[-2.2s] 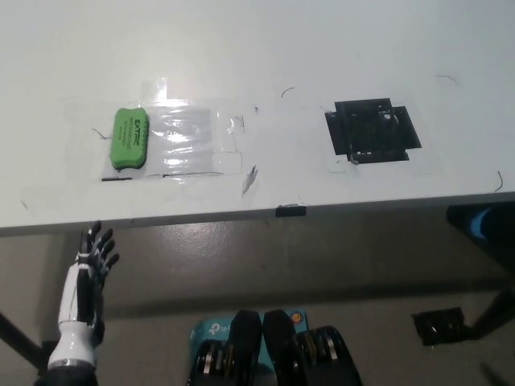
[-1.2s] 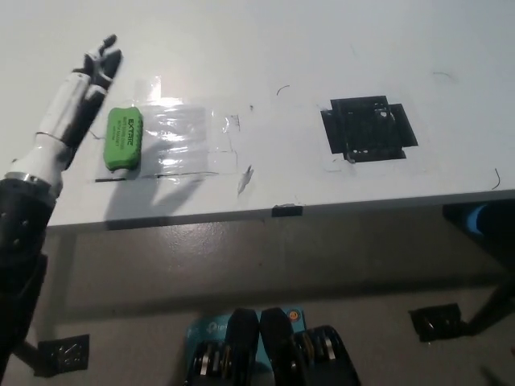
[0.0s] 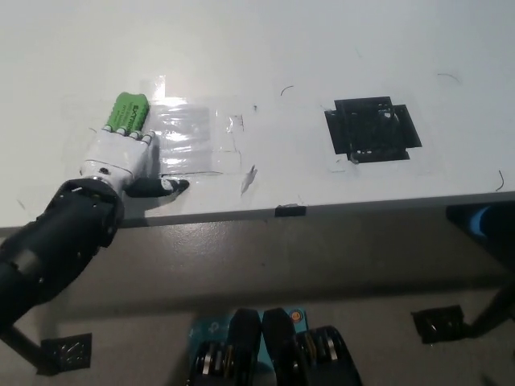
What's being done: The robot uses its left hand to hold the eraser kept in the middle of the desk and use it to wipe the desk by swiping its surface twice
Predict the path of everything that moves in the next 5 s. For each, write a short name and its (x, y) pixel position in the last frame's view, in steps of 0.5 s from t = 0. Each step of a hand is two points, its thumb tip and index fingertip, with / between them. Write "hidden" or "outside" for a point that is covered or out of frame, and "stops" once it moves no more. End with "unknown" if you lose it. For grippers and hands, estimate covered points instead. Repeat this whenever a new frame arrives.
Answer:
green eraser: (126, 121) (122, 120) (121, 121) (121, 120) (122, 119) (125, 126) (135, 137) (146, 138) (180, 133) (255, 136) (322, 147)
left robot hand: (188, 184)/(152, 133) (154, 147)/(128, 81) (161, 115)/(135, 41) (164, 149)/(136, 95) (181, 164)/(155, 119) (185, 166)/(159, 124) (195, 174)/(166, 133) (214, 187)/(183, 139) (254, 184)/(219, 136) (329, 187)/(292, 140) (397, 203)/(359, 154)

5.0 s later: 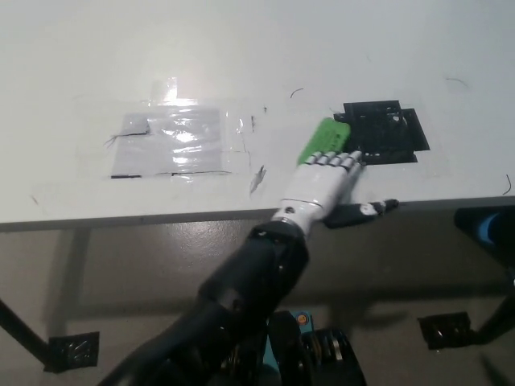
green eraser: (322, 147) (348, 152) (328, 149) (233, 137) (183, 141) (138, 144) (122, 145) (126, 151) (132, 157) stops
left robot hand: (397, 203)/(359, 154) (422, 214)/(386, 161) (398, 210)/(366, 157) (295, 186)/(269, 139) (243, 167)/(212, 131) (193, 152)/(163, 127) (173, 150)/(144, 127) (159, 92)/(136, 67) (144, 48)/(129, 23) (131, 139)/(122, 121) (130, 279)/(119, 246)

